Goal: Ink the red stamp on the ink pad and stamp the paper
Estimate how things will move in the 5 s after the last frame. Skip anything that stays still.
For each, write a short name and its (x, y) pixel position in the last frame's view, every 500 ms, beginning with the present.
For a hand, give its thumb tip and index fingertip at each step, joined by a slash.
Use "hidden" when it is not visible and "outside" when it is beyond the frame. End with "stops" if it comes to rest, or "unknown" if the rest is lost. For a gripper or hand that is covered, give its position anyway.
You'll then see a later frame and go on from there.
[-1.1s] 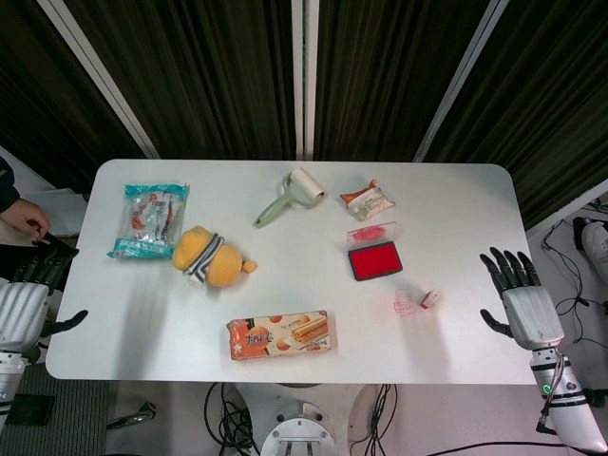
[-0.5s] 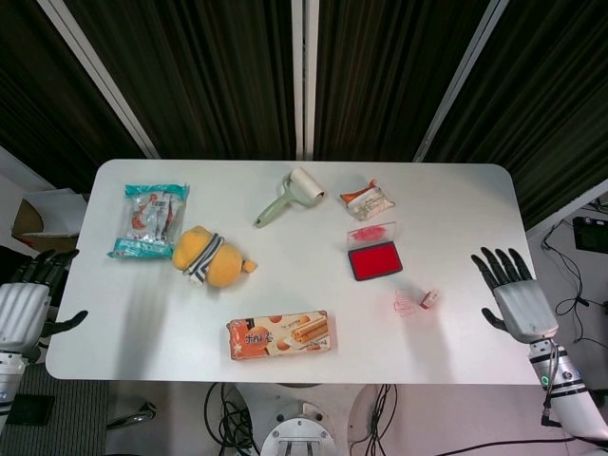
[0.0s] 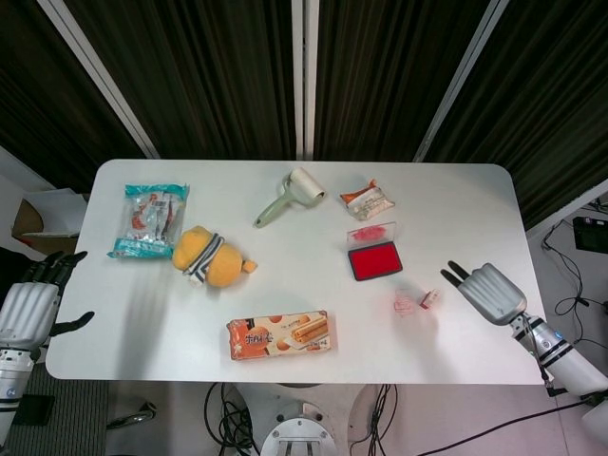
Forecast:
small red and white stamp: (429, 299) (429, 299) (429, 299) (429, 299) (429, 300) (427, 298) (423, 294) (393, 266) (385, 258) stops
right robot hand: (465, 294)/(441, 272) (447, 305)/(424, 283) (436, 303)/(420, 287) (435, 303)/(421, 289) (432, 304)/(420, 292) (430, 302)/(418, 291) (427, 299)/(416, 287) (394, 273)/(387, 259) (386, 265)/(378, 251) stops

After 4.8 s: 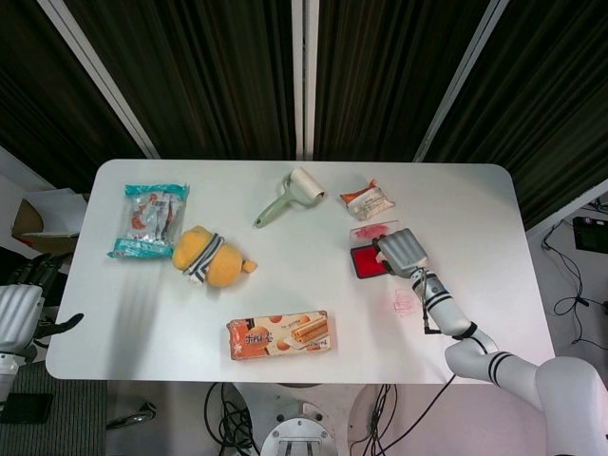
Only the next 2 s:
small red and white stamp: (384, 256) (388, 256) (410, 298) (413, 310) (414, 312)
right robot hand: (384, 262)/(377, 250) (387, 262)/(382, 250) (411, 303)/(405, 292) (415, 315)/(409, 303) (416, 318)/(408, 306)

